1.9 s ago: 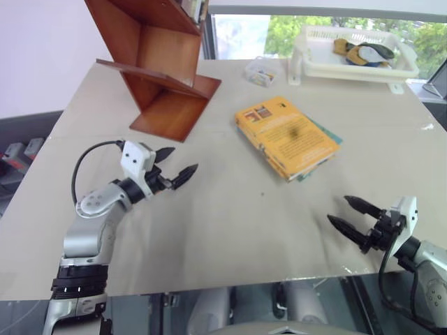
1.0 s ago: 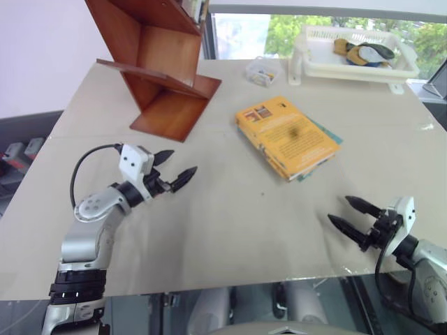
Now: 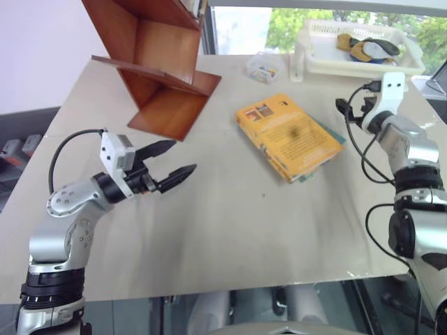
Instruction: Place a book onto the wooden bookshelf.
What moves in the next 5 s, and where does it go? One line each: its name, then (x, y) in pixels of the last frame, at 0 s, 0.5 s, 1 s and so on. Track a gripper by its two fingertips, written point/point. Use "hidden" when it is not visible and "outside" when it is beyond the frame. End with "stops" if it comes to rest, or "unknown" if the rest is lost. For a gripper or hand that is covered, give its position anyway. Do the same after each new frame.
orange book: (285, 136) (278, 135) (272, 134) (263, 136) (244, 134) (240, 133) (242, 133) stops
teal book: (289, 140) (284, 138) (282, 139) (272, 141) (263, 141) stops
left gripper: (177, 142)/(197, 165) (172, 145)/(193, 168) (170, 146)/(193, 169) (169, 145)/(191, 168) (169, 144)/(191, 167) (166, 145)/(188, 166) (166, 143)/(188, 164) (180, 136)/(191, 144) (208, 140)/(212, 133) (219, 150)/(225, 142) (221, 150)/(225, 145)
right gripper: (365, 98)/(337, 100) (353, 124)/(329, 128) (327, 134)/(308, 134) (309, 143)/(299, 143) (299, 152)/(285, 157) (308, 167)/(294, 179) (301, 185)/(290, 209) (308, 194)/(300, 229) (323, 193)/(314, 230) (333, 184)/(321, 222) (342, 171)/(327, 207)

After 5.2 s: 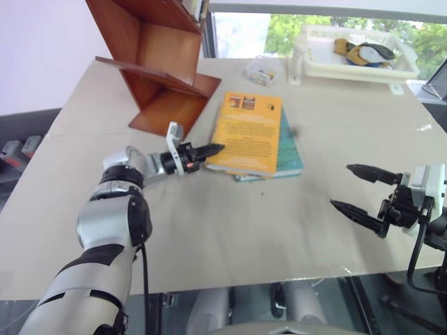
orange book: (247, 133) (266, 116) (298, 75) (244, 59) (179, 55) (154, 52) (160, 64) (163, 64) (163, 64) (165, 64) (168, 65)
left gripper: (221, 150)/(226, 146) (227, 128)/(231, 130) (236, 82)/(241, 93) (194, 57)/(196, 68) (145, 48)/(146, 59) (118, 44)/(121, 59) (109, 39)/(120, 73) (99, 17)/(123, 60) (116, 16)/(145, 50) (197, 66)/(218, 84) (257, 93)/(280, 103)
right gripper: (346, 166)/(330, 201) (350, 162)/(333, 196) (358, 155)/(339, 187) (369, 142)/(355, 174) (383, 128)/(376, 161) (385, 127)/(379, 161) (387, 128)/(379, 162) (390, 128)/(382, 163) (394, 129)/(387, 164) (398, 127)/(390, 163) (400, 125)/(391, 161)

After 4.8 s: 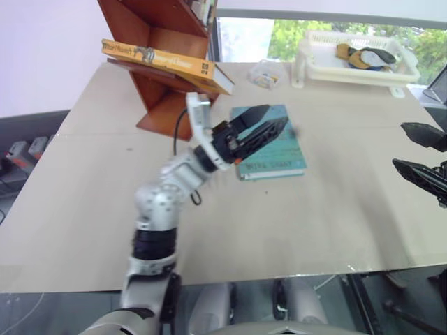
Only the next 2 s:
orange book: (169, 66) (166, 63) (158, 60) (154, 51) (154, 60)
left gripper: (270, 105)/(288, 117) (237, 73)/(268, 82) (216, 69)/(250, 75) (185, 54)/(221, 77) (169, 132)/(193, 150)
right gripper: (401, 125)/(393, 161) (399, 126)/(390, 161) (398, 126)/(389, 161) (411, 137)/(404, 168) (406, 159)/(399, 188)

